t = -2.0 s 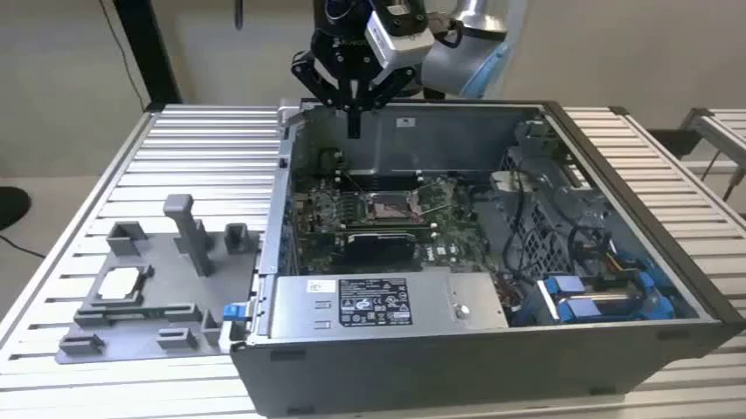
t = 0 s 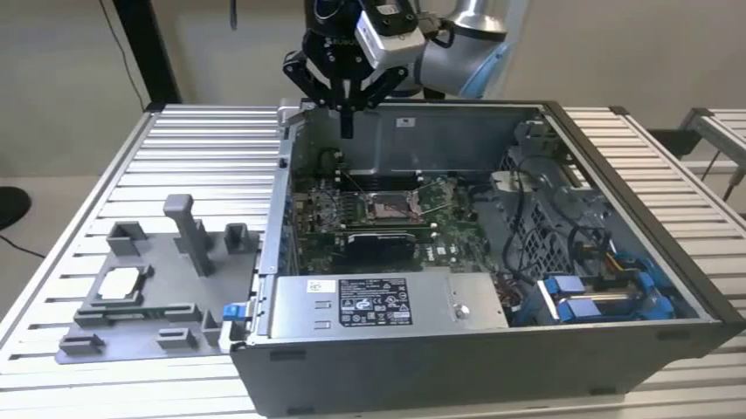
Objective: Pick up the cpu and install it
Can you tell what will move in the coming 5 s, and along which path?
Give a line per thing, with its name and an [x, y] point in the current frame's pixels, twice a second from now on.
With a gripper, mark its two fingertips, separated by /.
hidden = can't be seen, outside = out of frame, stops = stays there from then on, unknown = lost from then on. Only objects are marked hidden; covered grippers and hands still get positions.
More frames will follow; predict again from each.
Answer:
gripper: [348, 134]/[348, 134] [339, 134]/[339, 134] [332, 134]/[332, 134] [320, 134]/[320, 134] [309, 134]/[309, 134] [298, 134]/[298, 134] [288, 134]/[288, 134] [275, 134]/[275, 134] [263, 134]/[263, 134] [252, 134]/[252, 134] [240, 134]/[240, 134]

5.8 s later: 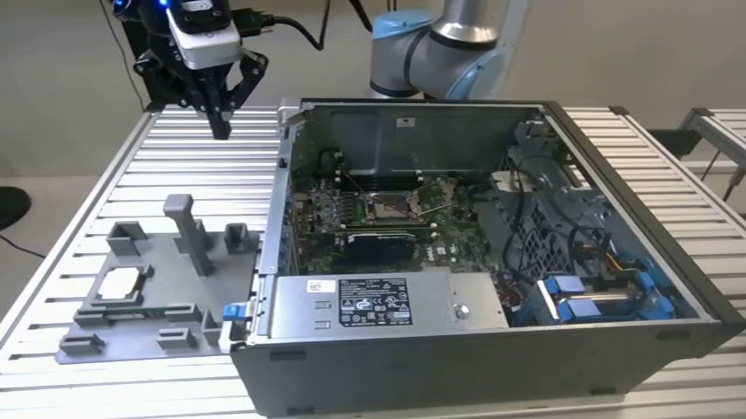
gripper: [221, 134]/[221, 134] [208, 134]/[208, 134] [195, 134]/[195, 134] [182, 134]/[182, 134] [170, 134]/[170, 134] [159, 134]/[159, 134] [149, 134]/[149, 134] [141, 134]/[141, 134] [131, 134]/[131, 134] [120, 134]/[120, 134] [109, 136]/[109, 136]

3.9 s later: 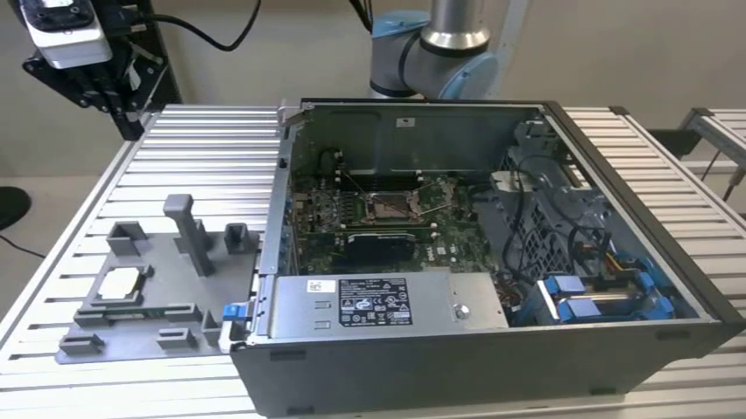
gripper: [133, 134]/[133, 134] [122, 134]/[122, 134] [111, 135]/[111, 135] [100, 137]/[100, 137] [90, 139]/[90, 139] [81, 140]/[81, 140] [72, 140]/[72, 140] [66, 140]/[66, 140] [62, 140]/[62, 140] stops

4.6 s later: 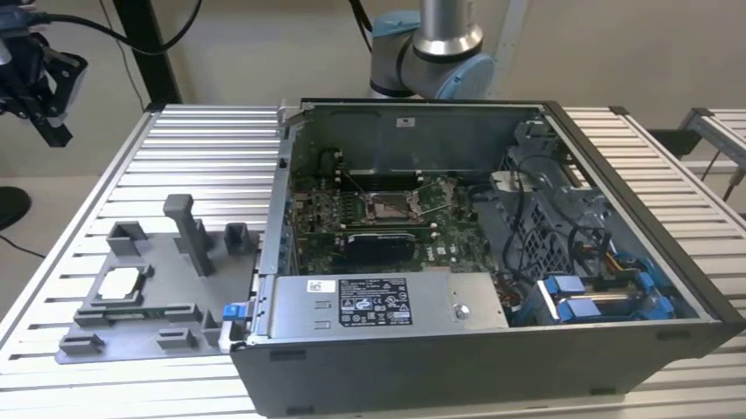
gripper: [59, 140]/[59, 140] [58, 140]/[58, 140] [58, 140]/[58, 140] [80, 133]/[28, 134] [94, 129]/[8, 130] [94, 129]/[8, 130] [95, 130]/[9, 131] [97, 133]/[11, 134] [99, 137]/[14, 138] [101, 140]/[17, 141] [105, 144]/[21, 146]

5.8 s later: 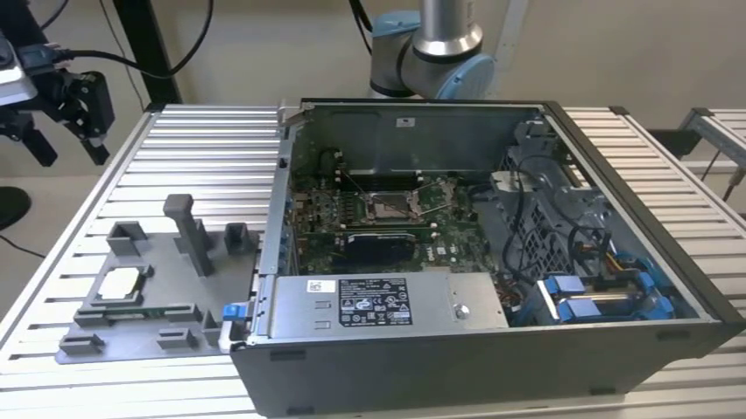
gripper: [111, 152]/[29, 153] [114, 158]/[33, 160] [117, 165]/[37, 167] [119, 171]/[39, 173] [121, 176]/[41, 178] [122, 181]/[44, 183] [124, 185]/[47, 187] [126, 189]/[49, 191] [129, 195]/[53, 197] [131, 200]/[56, 203] [133, 204]/[59, 207]

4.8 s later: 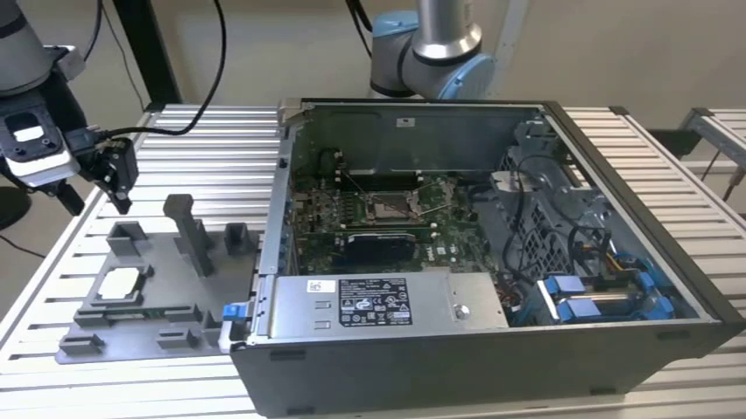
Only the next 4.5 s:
gripper: [133, 203]/[58, 205] [135, 207]/[61, 210] [136, 211]/[63, 214] [137, 215]/[64, 217] [138, 219]/[66, 221] [139, 223]/[67, 226] [139, 230]/[67, 233] [139, 238]/[67, 240] [139, 243]/[67, 246] [139, 246]/[68, 248]

